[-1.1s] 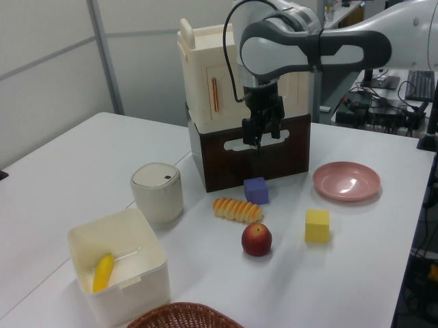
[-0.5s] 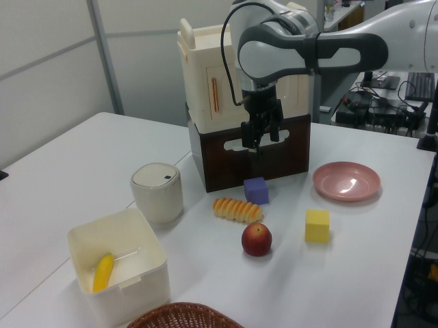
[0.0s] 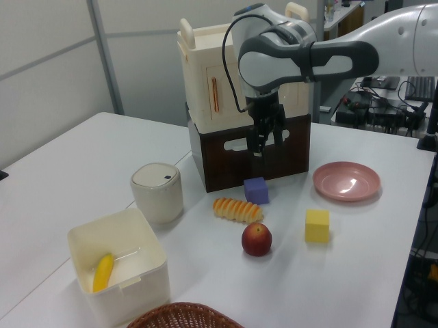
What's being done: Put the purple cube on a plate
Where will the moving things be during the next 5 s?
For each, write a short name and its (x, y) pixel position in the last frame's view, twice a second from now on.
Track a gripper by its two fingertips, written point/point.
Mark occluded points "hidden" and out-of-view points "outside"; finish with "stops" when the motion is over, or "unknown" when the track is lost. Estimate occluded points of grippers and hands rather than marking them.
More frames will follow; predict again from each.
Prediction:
purple cube: (256, 191) (256, 191) (256, 191) (256, 191) (256, 191) (256, 191) (256, 191) (256, 191) (255, 191) (264, 180) (302, 173)
gripper: (278, 145)/(262, 162) (285, 154)/(274, 171) (308, 192)/(303, 209) (307, 204)/(302, 222) (288, 191)/(273, 208) (278, 174)/(251, 180) (277, 183)/(249, 182) (270, 186)/(242, 185) (264, 197)/(244, 198) (270, 183)/(254, 188) (308, 171)/(297, 181)

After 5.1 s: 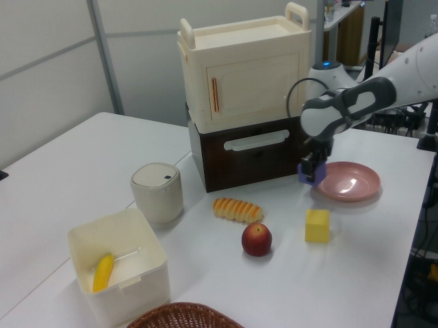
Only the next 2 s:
purple cube: (312, 172) (342, 169) (346, 178) stops
gripper: (319, 171)/(309, 181) (352, 167)/(344, 177) (351, 164)/(340, 179) (311, 152)/(297, 167) (266, 149)/(246, 165)

